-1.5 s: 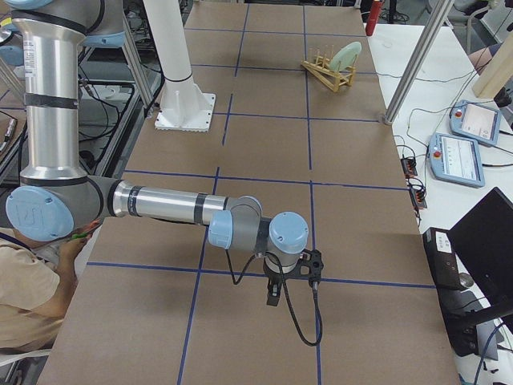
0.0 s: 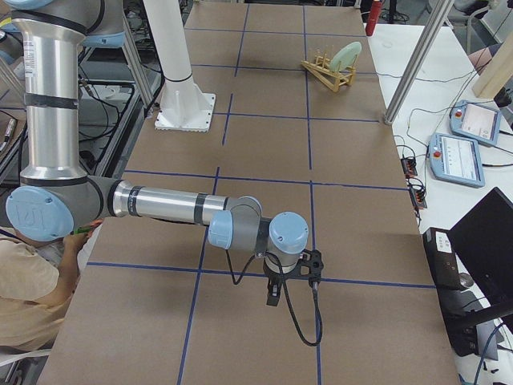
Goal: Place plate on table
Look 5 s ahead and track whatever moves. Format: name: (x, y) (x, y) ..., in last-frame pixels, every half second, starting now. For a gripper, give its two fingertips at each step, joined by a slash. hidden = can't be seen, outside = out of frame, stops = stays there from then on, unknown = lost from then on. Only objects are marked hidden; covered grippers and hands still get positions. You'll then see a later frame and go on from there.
pale green plate: (345, 57) (345, 57) (345, 57) (345, 57) (345, 57) (346, 57) (346, 57) (346, 58) (352, 42) (340, 38) (317, 48)
right gripper: outside outside (332, 18)/(343, 15) (336, 25)/(348, 21) (340, 34)/(353, 28) (346, 39)/(355, 34) (351, 43)/(357, 40) (356, 48)/(359, 45) (360, 32)/(362, 29) (349, 28)/(351, 25) (328, 41)/(330, 38)

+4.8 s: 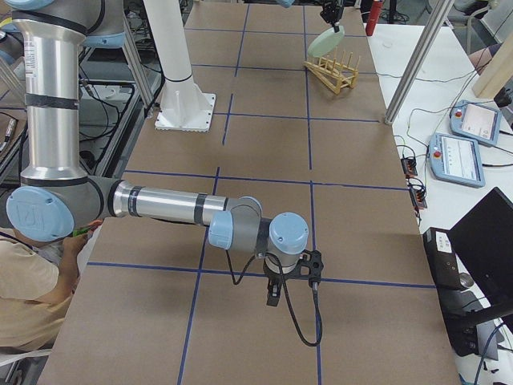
pale green plate: (325, 42) (306, 56) (287, 70) (269, 84) stops
right gripper: (336, 32)/(338, 30) (318, 52)/(319, 49) (300, 72)/(300, 68) (281, 91)/(281, 87) (296, 79)/(296, 75) (309, 68)/(309, 63) outside outside outside outside outside

